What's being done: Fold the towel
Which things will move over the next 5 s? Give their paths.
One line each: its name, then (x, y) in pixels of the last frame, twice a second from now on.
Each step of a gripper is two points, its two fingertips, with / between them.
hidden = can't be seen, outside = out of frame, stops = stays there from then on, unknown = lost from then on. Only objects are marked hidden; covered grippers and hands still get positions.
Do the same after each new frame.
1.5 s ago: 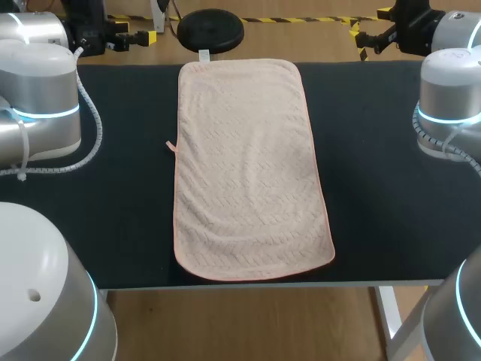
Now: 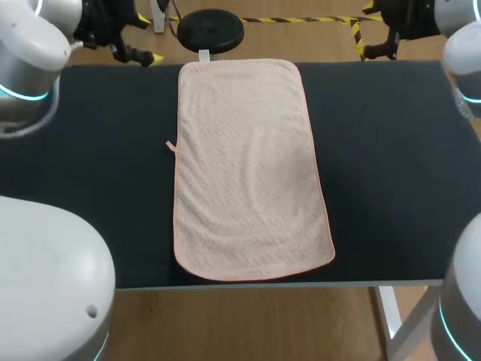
robot's left gripper: (151, 26)/(162, 57) (168, 36)/(164, 70) (191, 56)/(179, 85) (195, 63)/(187, 93) (191, 69)/(188, 96) (194, 89)/(192, 115) (198, 111)/(195, 135) (197, 119)/(194, 143) (194, 124)/(191, 147) (191, 126)/(189, 149) (193, 128)/(191, 152)
robot's right gripper: (353, 51)/(360, 16) (341, 55)/(332, 19) (328, 80)/(310, 50) (322, 87)/(314, 60) (316, 92)/(311, 64) (314, 110)/(309, 83) (312, 132)/(306, 107) (306, 142)/(300, 119) (306, 145)/(301, 123) (304, 150)/(300, 128) (305, 151)/(301, 129)

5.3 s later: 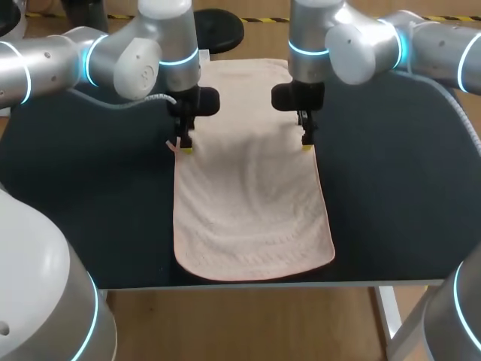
pink towel: (249, 171) (249, 171) (249, 171) (249, 171) (249, 171) (249, 170) (249, 170) (250, 169) (254, 156) (259, 105) (256, 64)
robot's left gripper: (193, 131)/(191, 151) (192, 139)/(192, 142) (192, 141)/(192, 141) (192, 141)/(191, 142) (191, 142)/(191, 142) (192, 142)/(192, 142) (190, 132)/(190, 132) (189, 111)/(189, 111) (181, 78)/(181, 79) (180, 31)/(180, 31) outside
robot's right gripper: (305, 151)/(302, 129) (303, 145)/(302, 137) (302, 140)/(302, 140) (306, 150)/(304, 133) (302, 153)/(300, 134) (303, 144)/(302, 142) (309, 131)/(308, 131) (314, 108)/(314, 108) (324, 80)/(324, 79) (333, 31)/(332, 30) outside

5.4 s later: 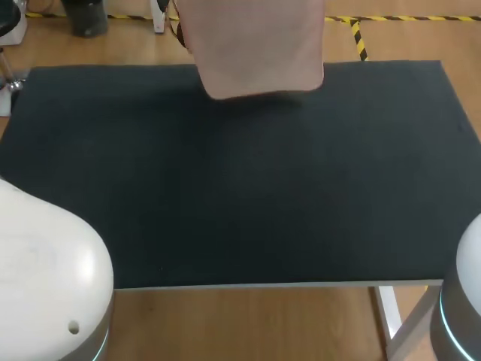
pink towel: (254, 32) (253, 34) (258, 48) (258, 74) (260, 96) (260, 112) (259, 122) stops
robot's left gripper: outside outside (187, 4)/(187, 4) (190, 41)/(190, 41) (190, 74)/(190, 74) (194, 93)/(194, 93) (197, 97)/(197, 97) (204, 90)/(204, 90) (204, 96)/(204, 97) (202, 97)/(202, 97) (204, 90)/(200, 104)
robot's right gripper: outside outside (337, 10)/(337, 9) (338, 42)/(337, 42) (337, 70)/(337, 69) (333, 92)/(333, 91) (324, 100)/(324, 99) (322, 96)/(322, 95) (318, 102)/(318, 101) (318, 102)/(318, 102) (320, 101)/(317, 86)

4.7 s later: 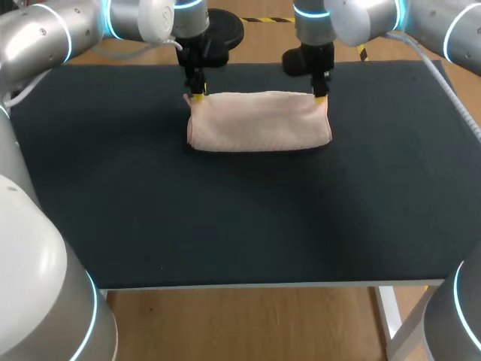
robot's left gripper: (204, 94)/(202, 99) (205, 87)/(199, 107) (191, 63)/(186, 86) (163, 69)/(161, 94) (145, 75)/(146, 102) stops
robot's right gripper: (319, 104)/(318, 100) (322, 94)/(318, 72) (328, 90)/(323, 65) (328, 90)/(323, 64) (329, 89)/(323, 62) (330, 89)/(323, 62) (331, 85)/(327, 58) (342, 78)/(349, 60) (336, 77)/(350, 71) (336, 82)/(351, 84) (332, 104)/(346, 114)

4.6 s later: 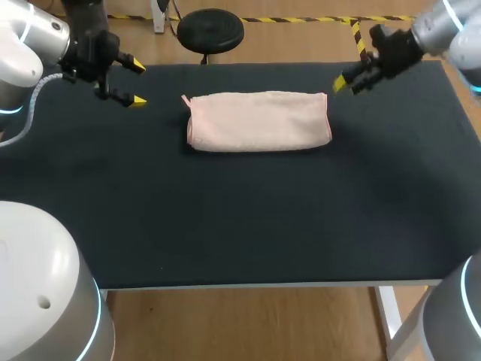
pink towel: (259, 122) (259, 122) (259, 122) (259, 122) (259, 122) (259, 122) (258, 121) (258, 120) (256, 119) (251, 117) (240, 116)
robot's right gripper: (334, 89)/(350, 93) (331, 105)/(345, 115) (330, 107)/(342, 120) (320, 113)/(331, 127) (317, 112)/(328, 126) (312, 111)/(322, 125) (306, 111)/(316, 124) (307, 115)/(313, 120) (298, 105)/(299, 106) (283, 99)/(285, 99) (260, 93)/(262, 93)

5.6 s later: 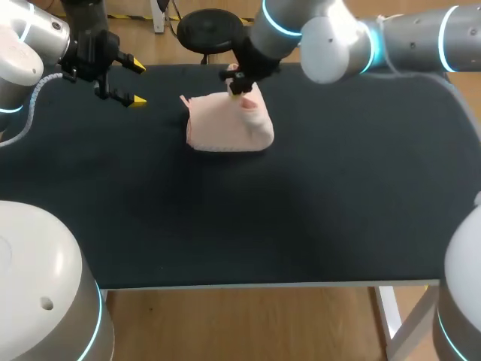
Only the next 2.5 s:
robot's right gripper: (233, 99)/(234, 99) (220, 102)/(221, 102) (210, 106)/(211, 106) (198, 105)/(213, 103) (200, 101)/(227, 98) (243, 87)/(265, 96)

